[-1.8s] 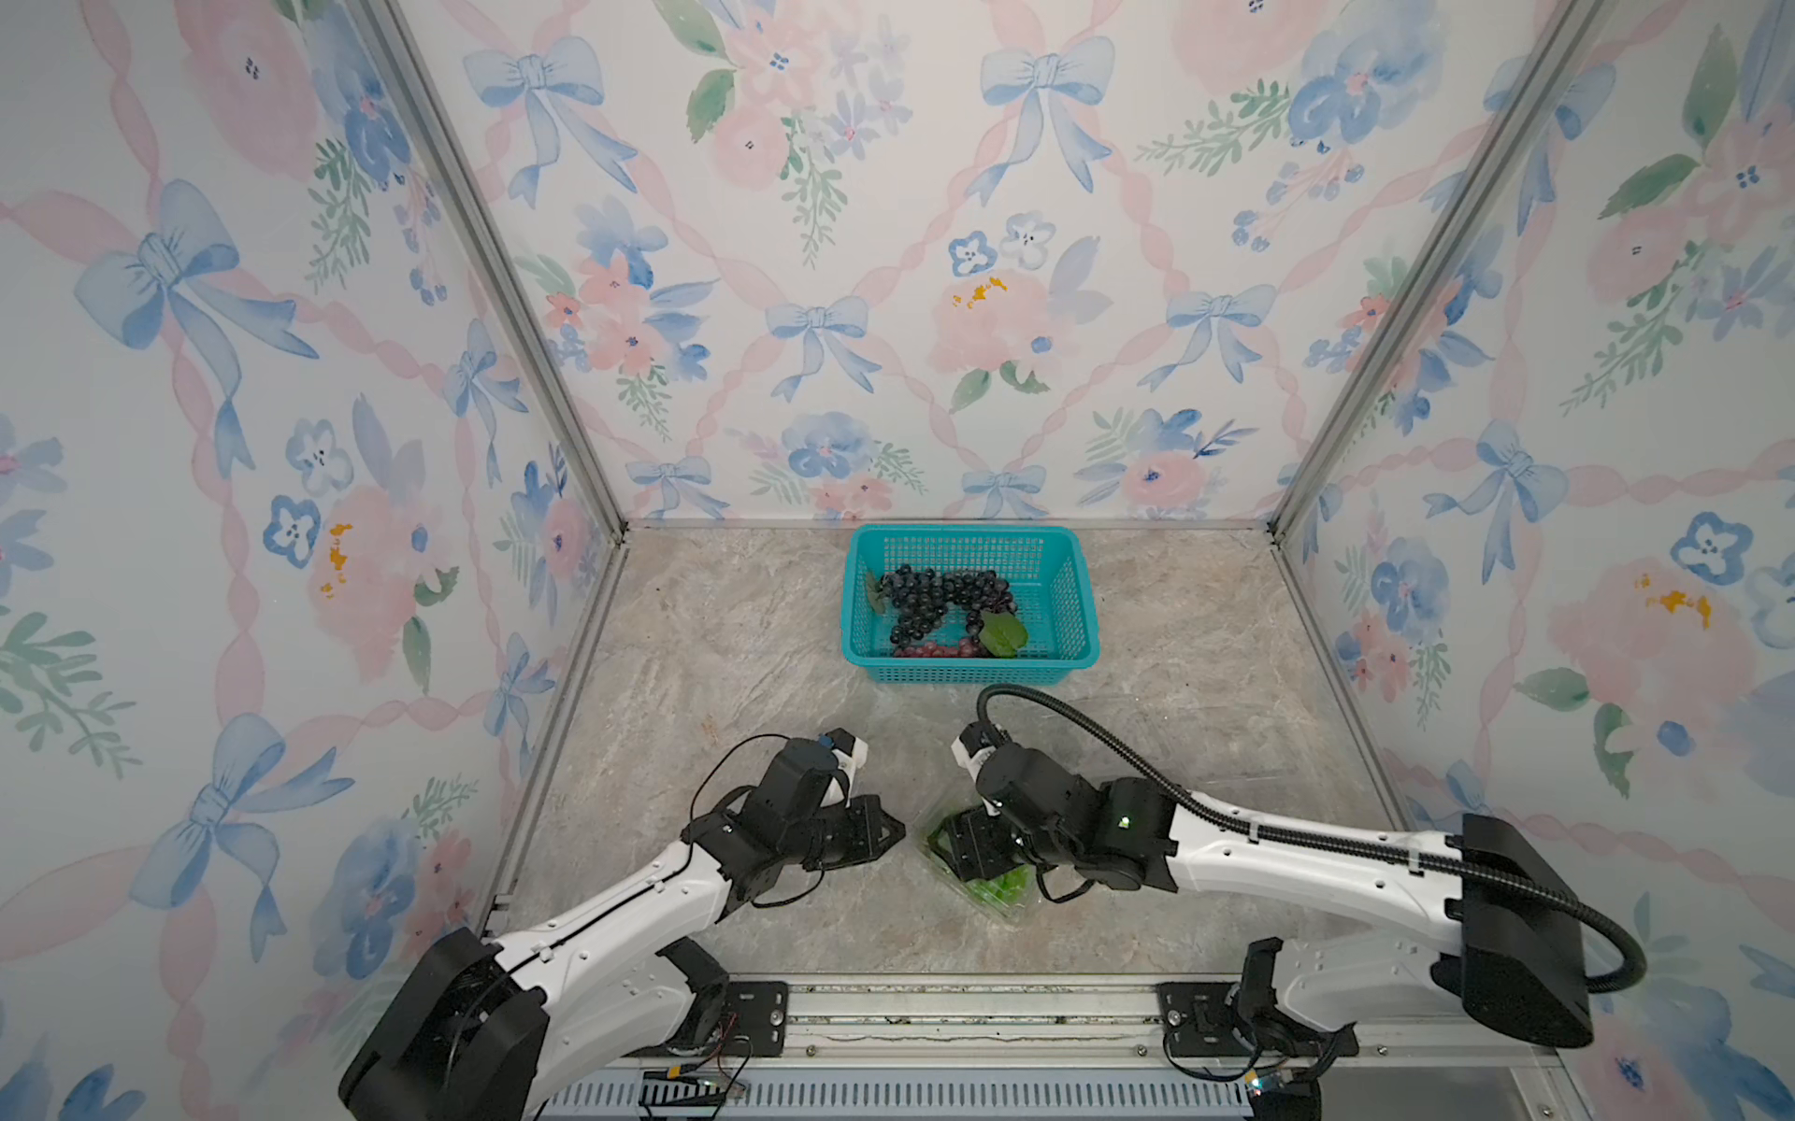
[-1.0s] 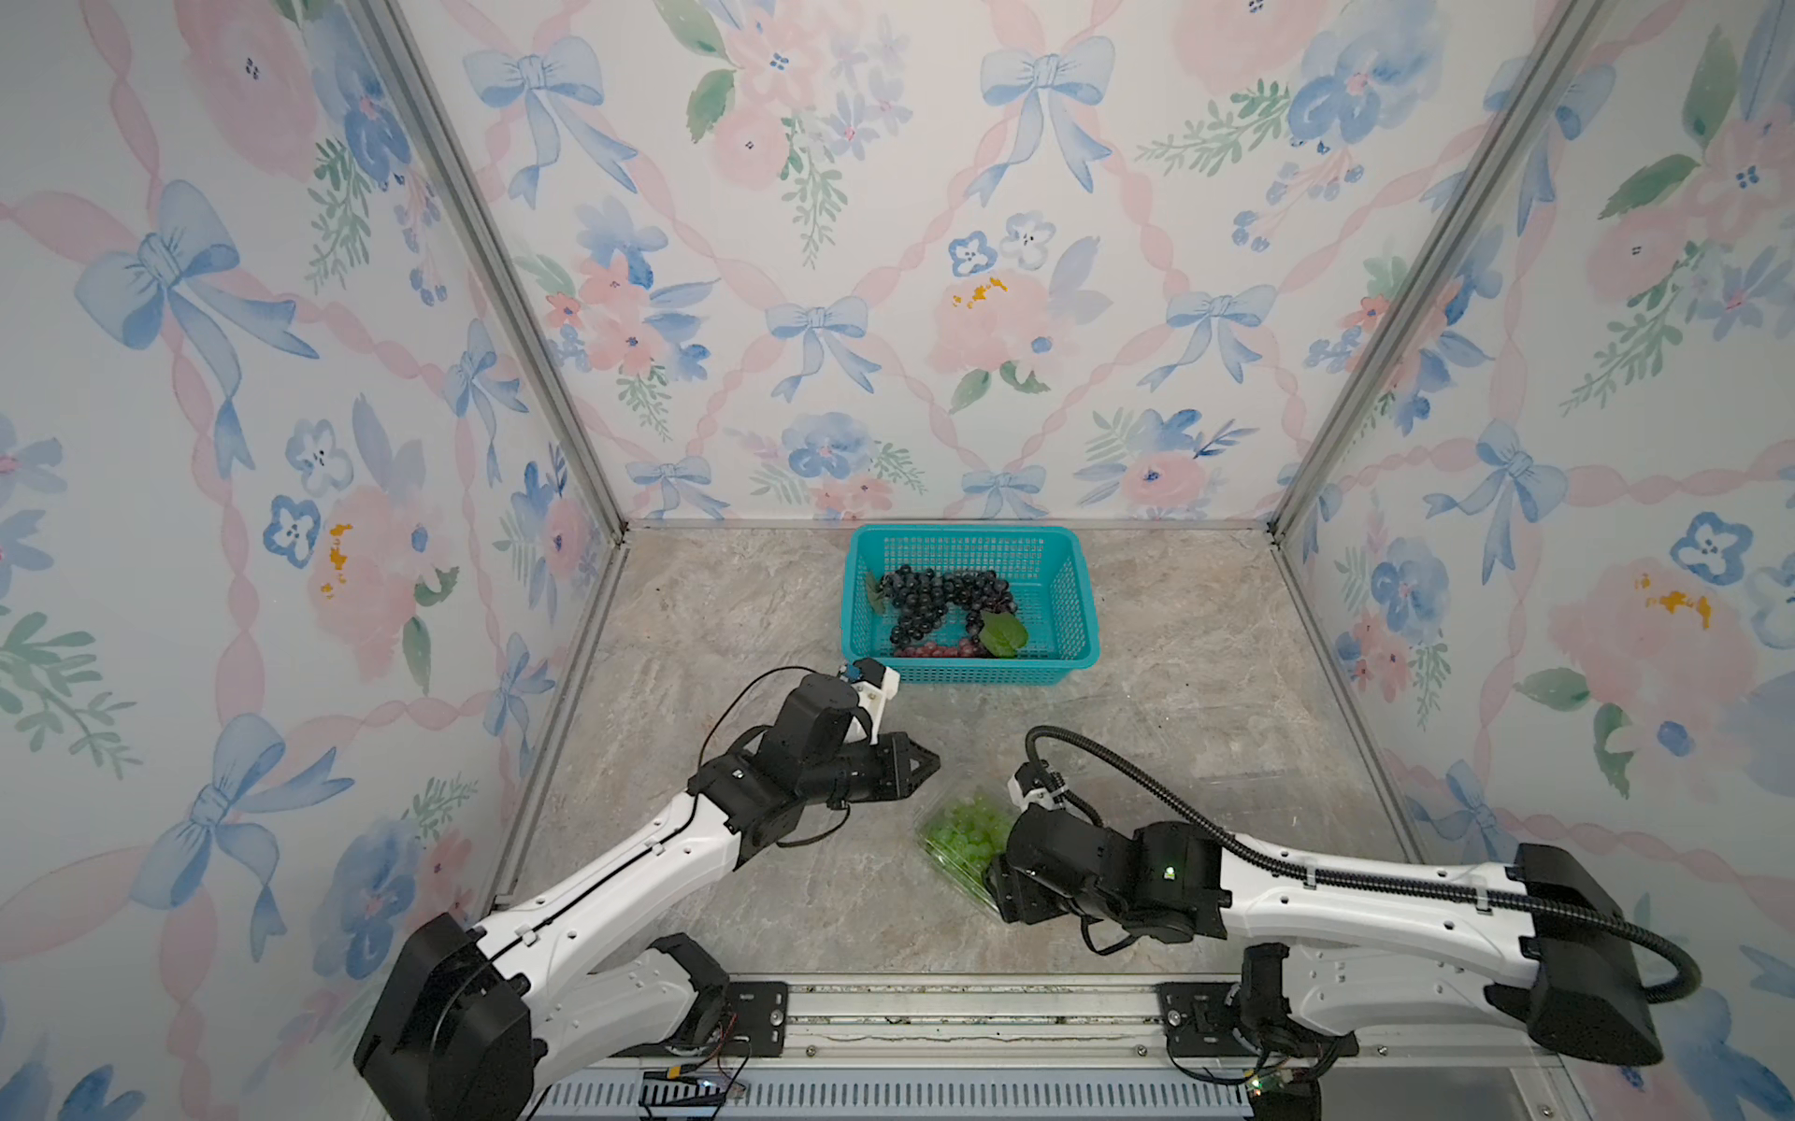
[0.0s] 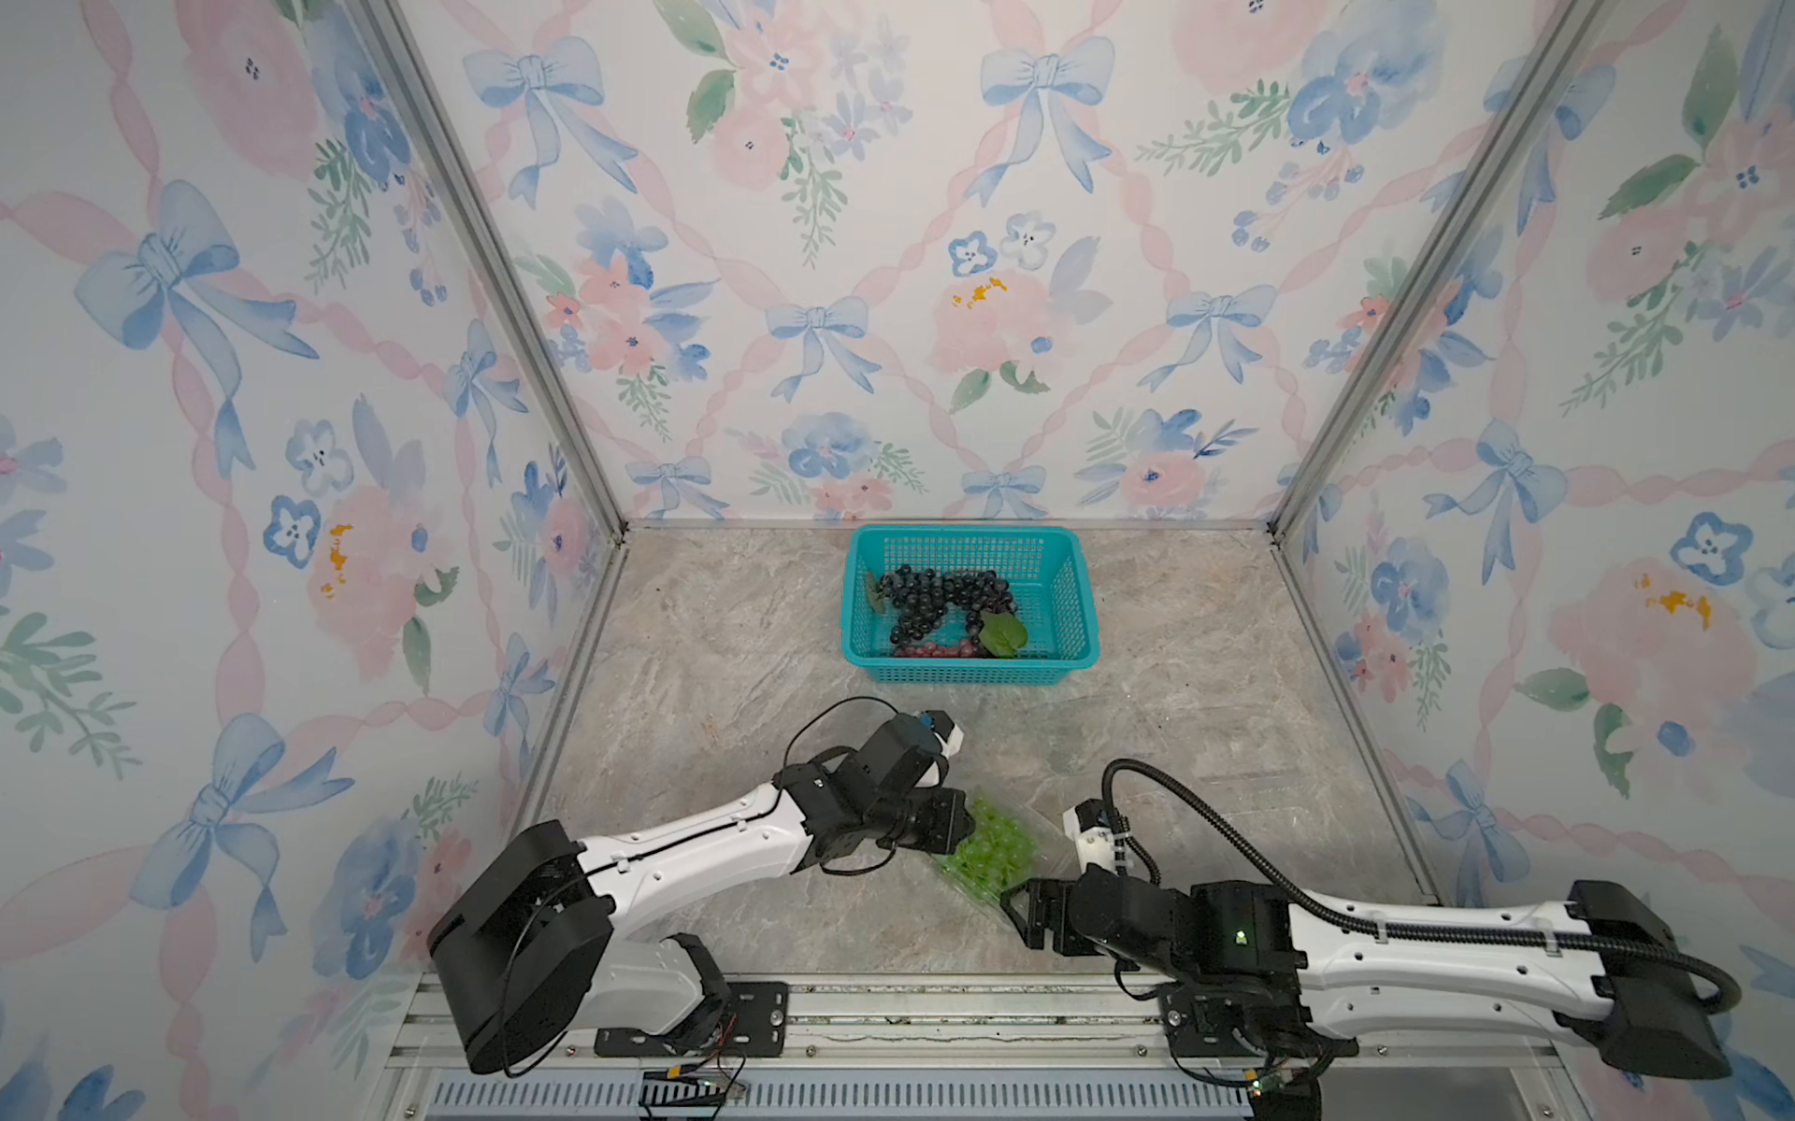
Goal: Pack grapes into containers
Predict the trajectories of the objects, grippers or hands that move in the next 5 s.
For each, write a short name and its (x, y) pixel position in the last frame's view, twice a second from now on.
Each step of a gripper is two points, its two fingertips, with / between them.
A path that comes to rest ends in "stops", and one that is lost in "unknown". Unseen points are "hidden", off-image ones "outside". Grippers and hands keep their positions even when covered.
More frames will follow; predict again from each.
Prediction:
clear container of green grapes: (987, 855) (976, 845) (925, 827) (886, 825) (873, 827) (872, 827) (868, 827) (860, 827) (849, 829) stops
robot's left gripper: (968, 827)/(973, 828) (949, 820)/(956, 820) (913, 802)/(920, 802) (890, 791)/(898, 791) (894, 798)/(902, 798) (894, 805)/(902, 804) (894, 805)/(902, 805) (894, 805)/(902, 805) (889, 801)/(898, 800) (825, 793)/(856, 773) (789, 810)/(818, 777)
robot's right gripper: (1004, 901)/(1064, 903) (989, 861)/(1040, 872) (954, 816)/(1001, 830) (901, 738)/(935, 759) (938, 789)/(966, 799) (950, 838)/(969, 845) (940, 833)/(955, 840) (934, 829)/(938, 832) (925, 827)/(942, 835) (934, 753)/(968, 765) (942, 733)/(973, 750)

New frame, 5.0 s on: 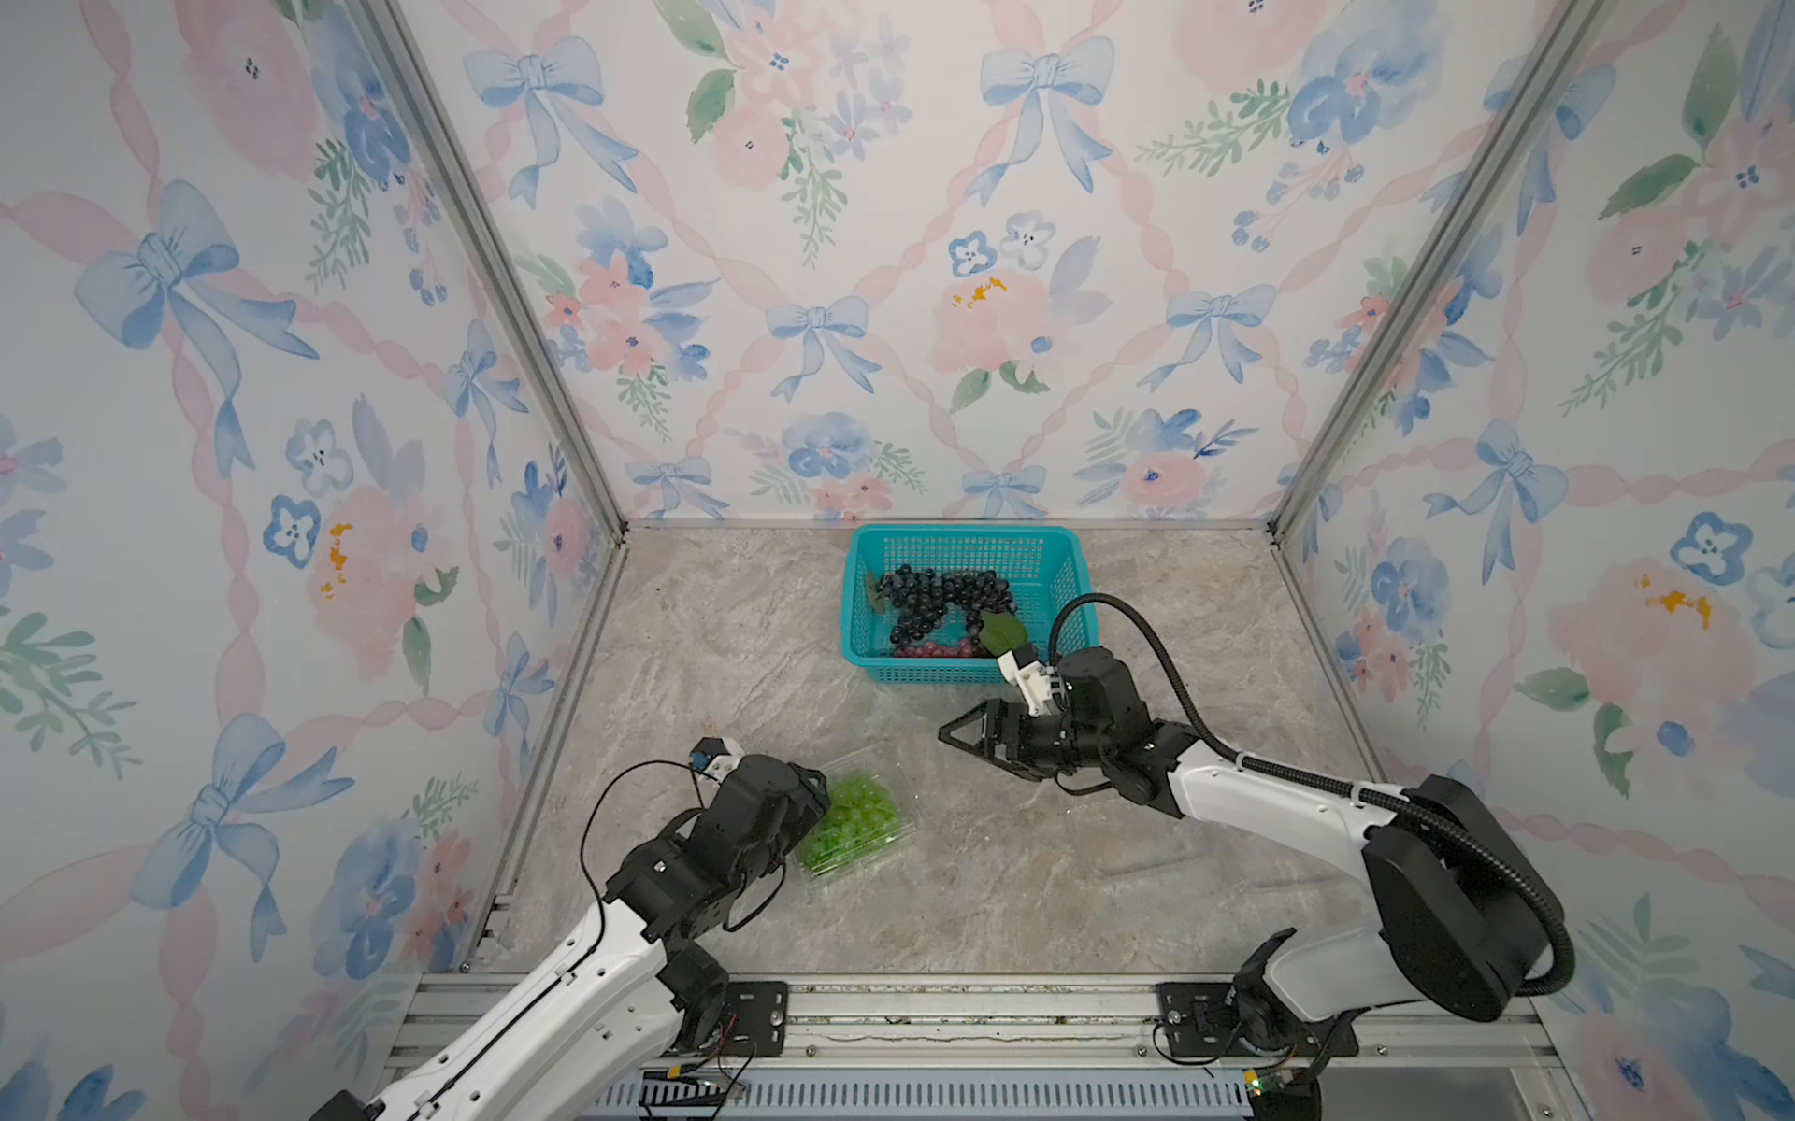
clear container of green grapes: (844, 824) (844, 824) (862, 817) (904, 806) (920, 802) (920, 802) (938, 804) (964, 807) stops
robot's left gripper: (791, 810)/(821, 777) (760, 832)/(793, 788) (786, 816)/(829, 776) (851, 747)/(895, 717) (872, 695)/(916, 675) (812, 778)/(841, 760) (852, 786)/(896, 764) (901, 748)/(944, 731) (852, 794)/(885, 779) (876, 791)/(896, 781) (878, 795)/(897, 786)
robot's right gripper: (942, 734)/(974, 750) (934, 730)/(961, 750) (943, 728)/(971, 745) (971, 733)/(1006, 746) (974, 760)/(1020, 756) (931, 740)/(959, 732) (942, 730)/(975, 726) (968, 729)/(1002, 727) (945, 747)/(977, 738) (945, 762)/(966, 756) (941, 774)/(962, 768)

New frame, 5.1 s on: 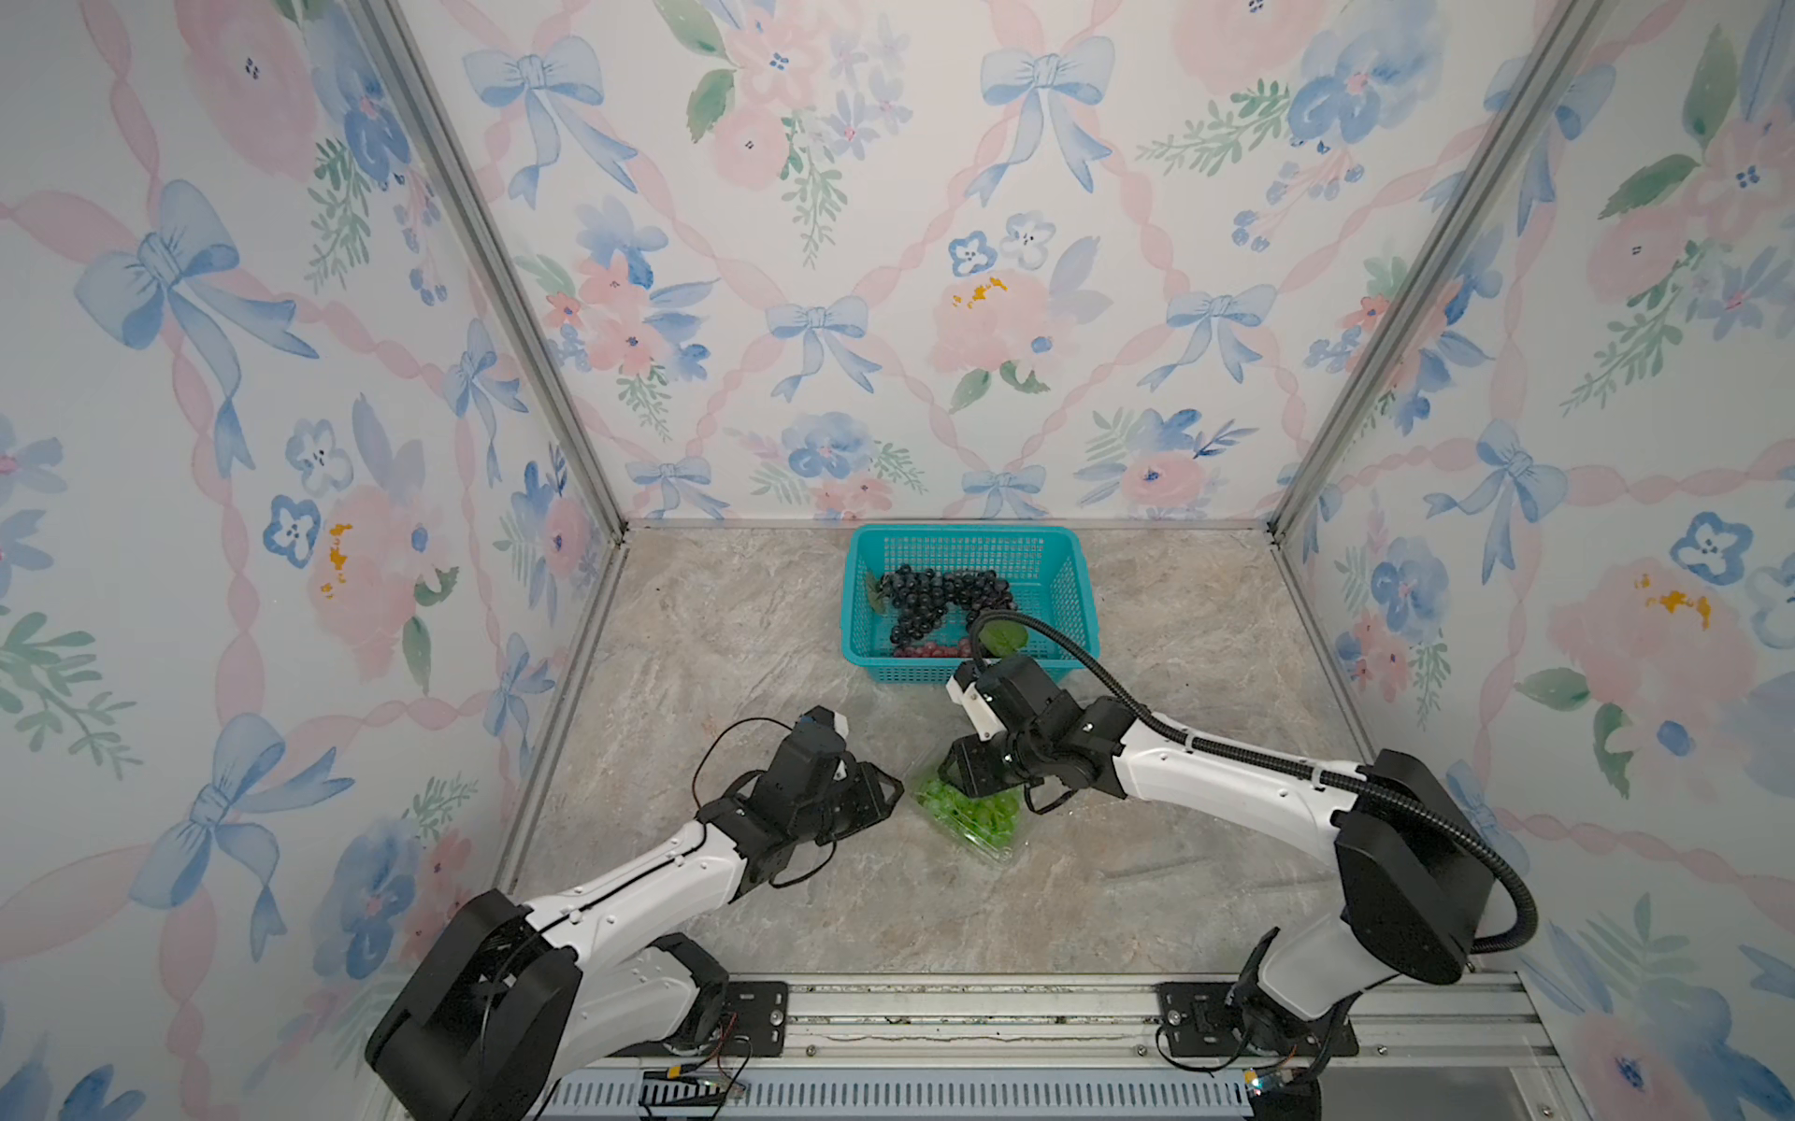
clear container of green grapes: (970, 807) (973, 807) (975, 807) (977, 807) (979, 807) (979, 804) (975, 801) (920, 786) (835, 781) (803, 783) (792, 784)
robot's left gripper: (884, 797)/(902, 788) (897, 795)/(908, 788) (898, 785)/(908, 778) (903, 784)/(910, 779) (907, 783)/(910, 781) (876, 759)/(901, 743) (868, 729)/(895, 712) (854, 709)/(880, 690) (801, 686)/(823, 664) (765, 673)/(784, 647) (820, 675)/(844, 654)
robot's right gripper: (941, 775)/(962, 769) (939, 777)/(959, 771) (938, 777)/(959, 771) (938, 777)/(958, 771) (938, 777)/(959, 771) (987, 772)/(1038, 763) (997, 813)/(1053, 811) (942, 795)/(998, 790) (836, 778)/(887, 769) (801, 776)/(850, 769) (976, 791)/(1030, 781)

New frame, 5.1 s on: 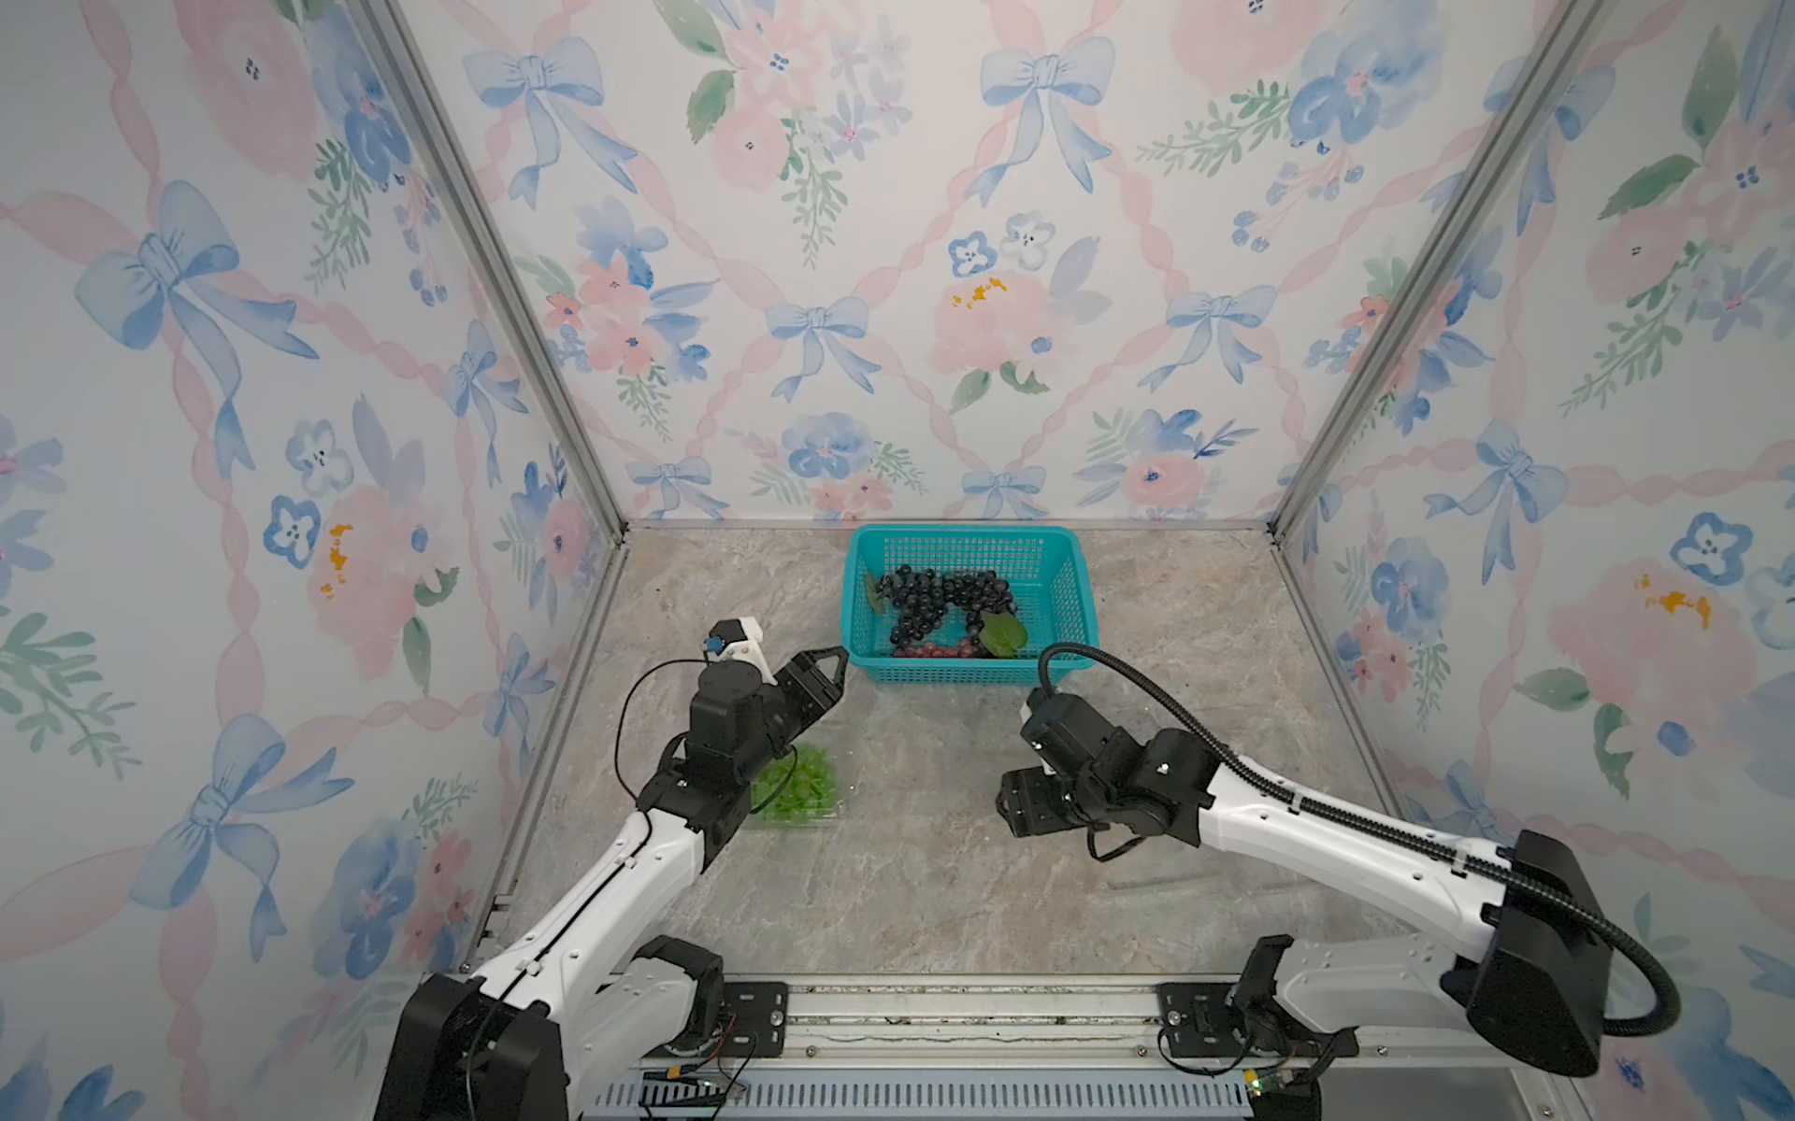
clear plastic clamshell container: (1147, 804) (1137, 803) (1078, 795) (1007, 784) (978, 778) (976, 776) (976, 776) (976, 776) (976, 779) (972, 784) (970, 794)
bunch of black grapes: (959, 591) (959, 591) (959, 591) (959, 591) (959, 591) (959, 591) (959, 591) (957, 591) (950, 596) (941, 608) (935, 622)
robot's left gripper: (822, 673)/(845, 652) (832, 667)/(854, 647) (832, 666)/(854, 646) (807, 665)/(827, 643) (806, 666)/(826, 643) (850, 657)/(874, 640) (874, 633)/(901, 615) stops
robot's right gripper: (1000, 803)/(1054, 794) (1075, 828)/(1112, 826) (1037, 816)/(1045, 815) (936, 796)/(946, 793) (887, 780)/(922, 773) (982, 724)/(1025, 721) (986, 590)/(1041, 593) (953, 567)/(1002, 575) (935, 578)/(977, 587) (921, 604)/(960, 613) (925, 614)/(947, 621)

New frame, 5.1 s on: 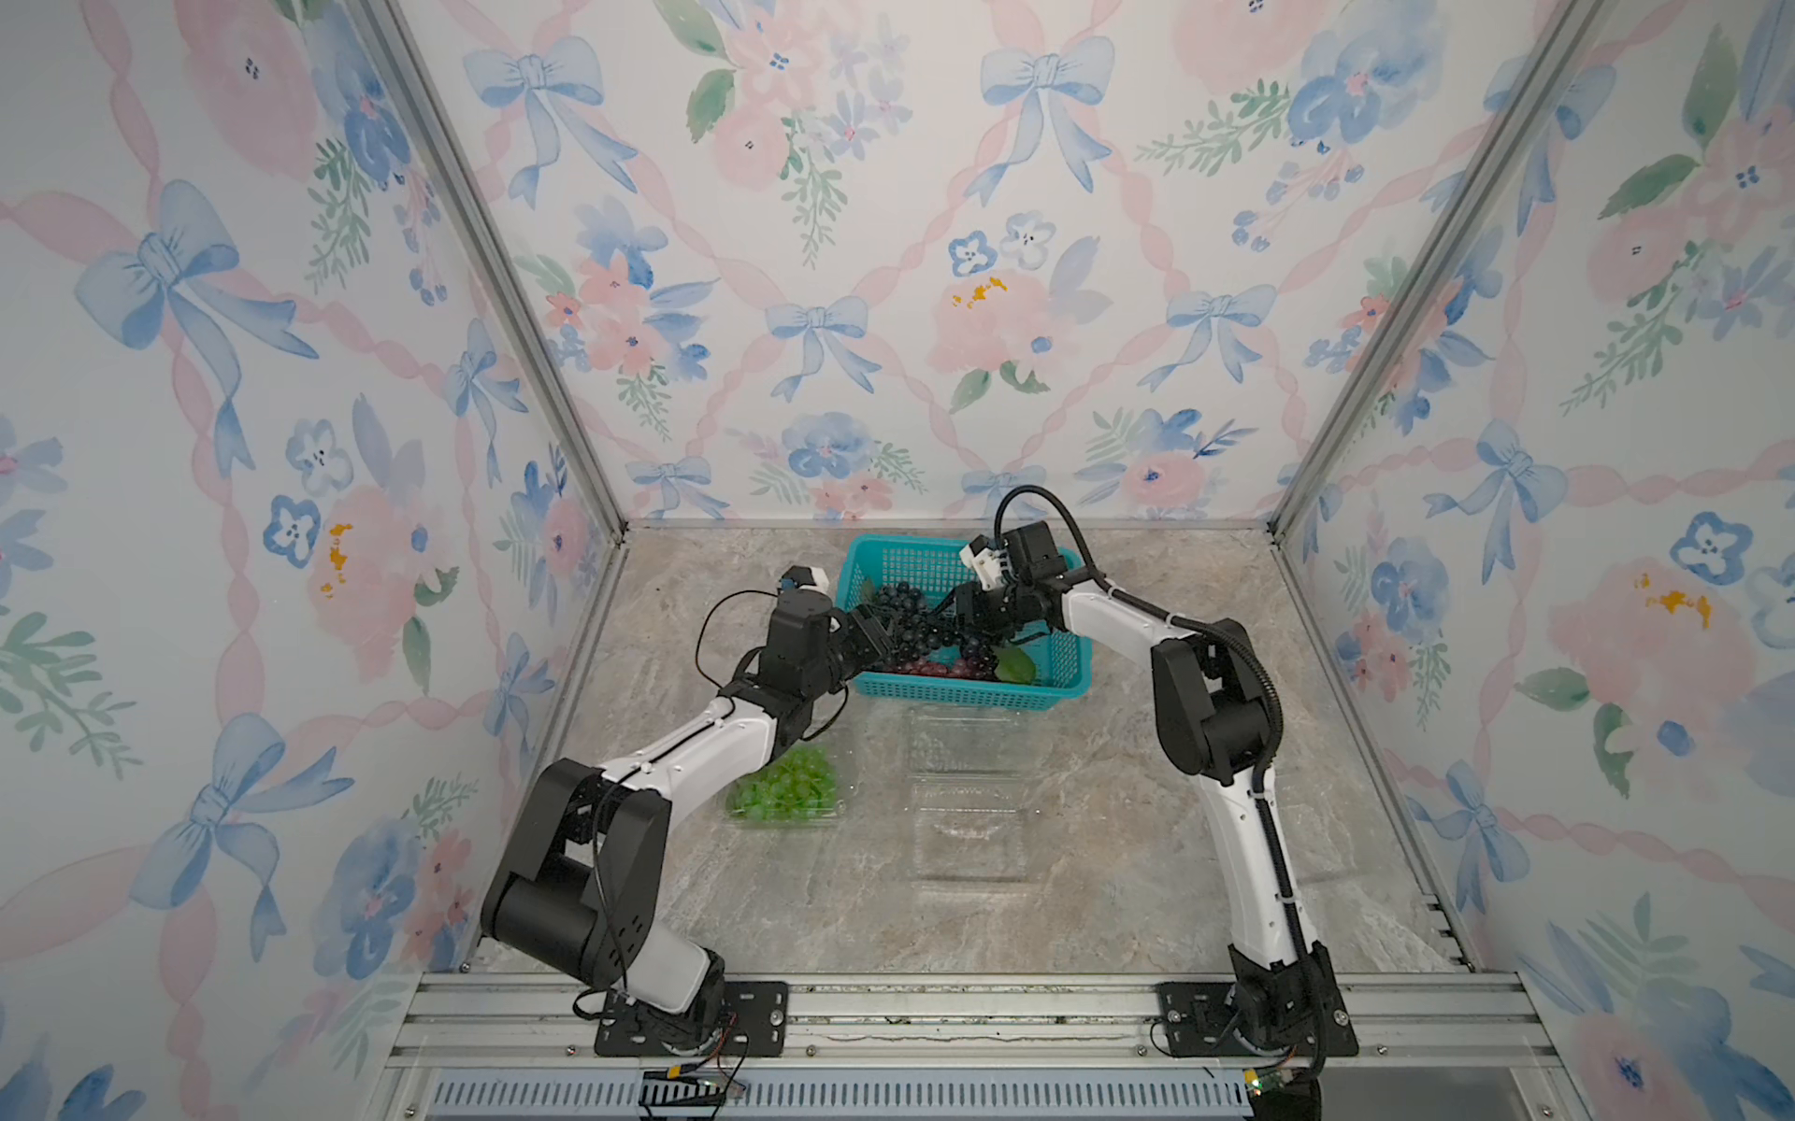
bunch of black grapes: (934, 625) (931, 631) (932, 636) (933, 641) (934, 645) (934, 645) (934, 645) (935, 645) (936, 645) (951, 630) (968, 611)
robot's right gripper: (928, 620)/(947, 626) (914, 614)/(944, 623) (929, 634)/(937, 637) (947, 619)/(948, 620) (941, 610)/(967, 615) (931, 638)/(959, 632) (938, 632)/(965, 624) (941, 640)/(960, 632) (960, 638)/(961, 638) (974, 587)/(975, 586) (971, 543)/(972, 543)

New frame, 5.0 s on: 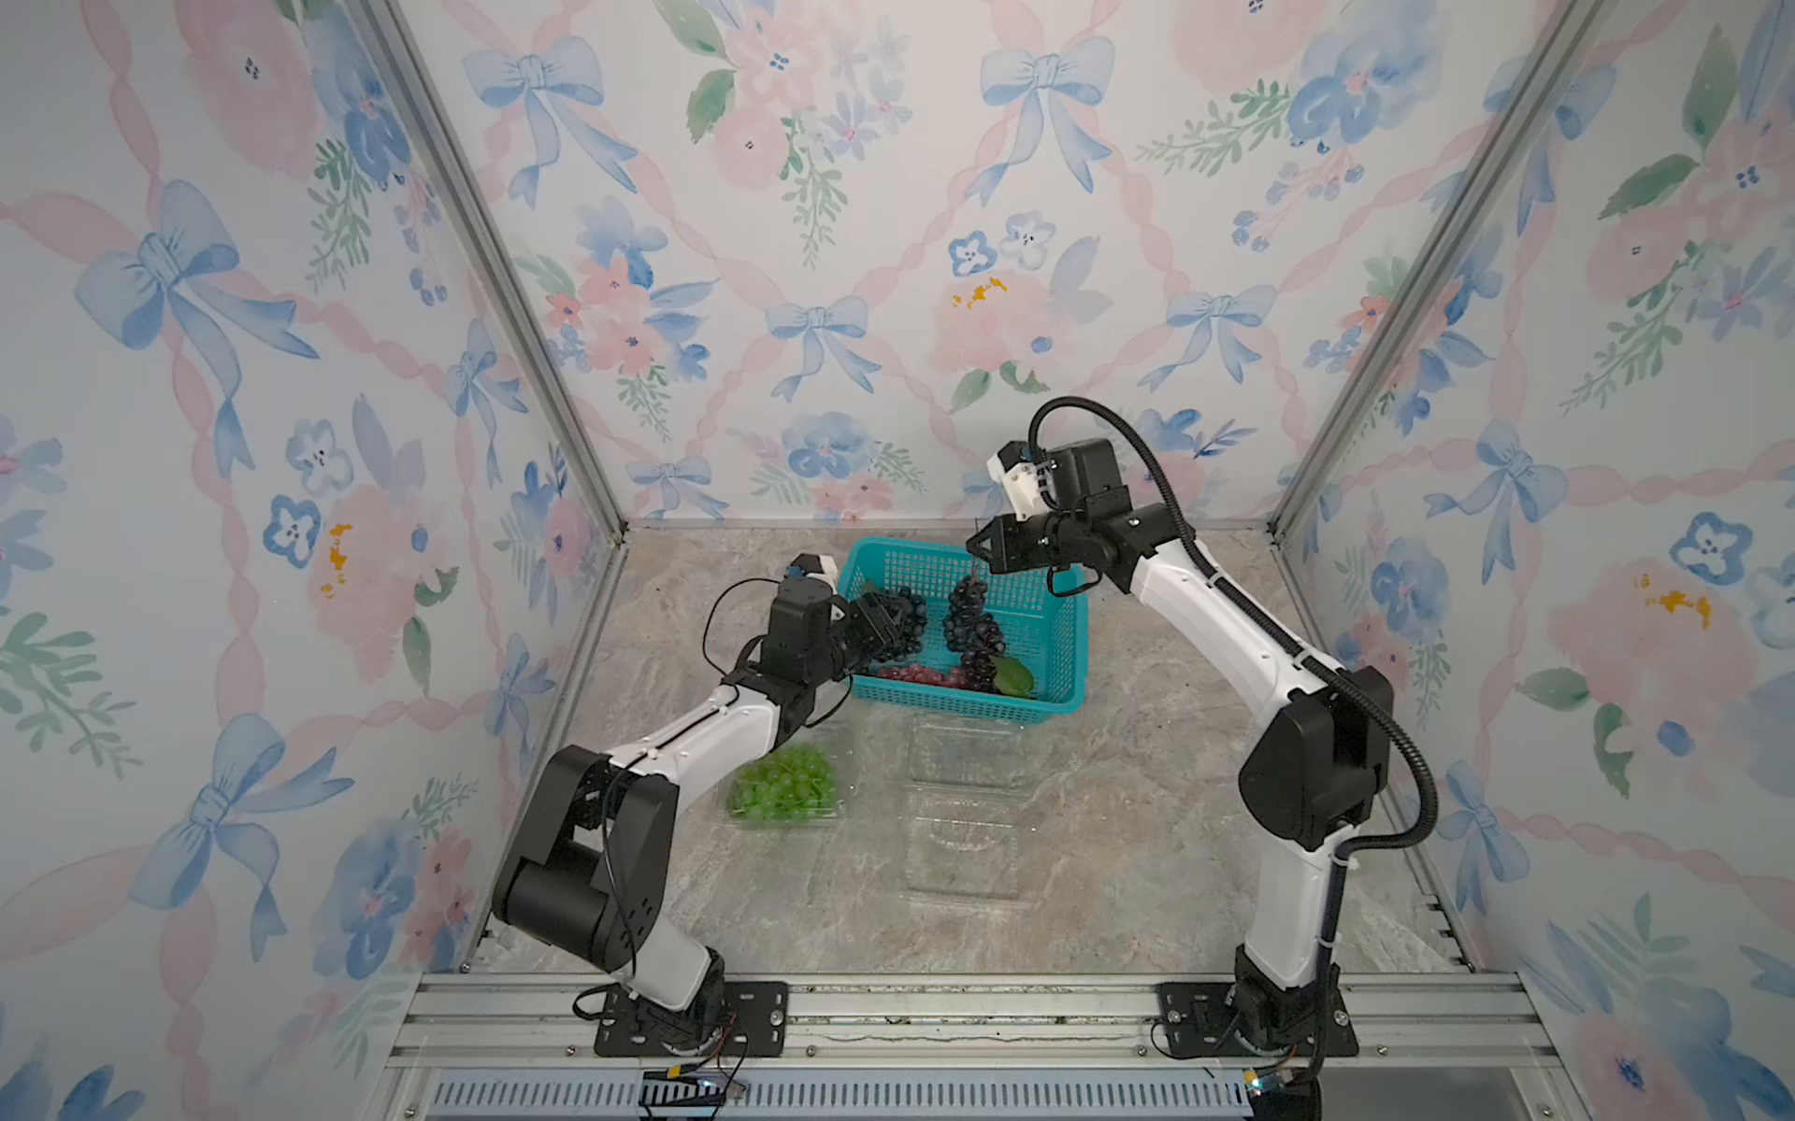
bunch of black grapes: (968, 611) (987, 601) (1001, 625) (997, 697) (992, 770) (989, 816) (982, 837) (954, 840) (938, 855) stops
robot's left gripper: (882, 623)/(906, 604) (871, 614)/(894, 595) (846, 602)/(868, 580) (844, 604)/(866, 583) (848, 617)/(871, 598) (859, 632)/(883, 613) stops
robot's right gripper: (971, 543)/(972, 543) (980, 511)/(982, 511) (979, 561)/(981, 561) (980, 676)/(981, 675) (989, 744)/(990, 743) (1000, 784)/(1001, 783) (986, 795)/(987, 794) (930, 825)/(931, 824) (946, 860)/(948, 859) (956, 862)/(970, 857) (982, 832)/(1014, 826)

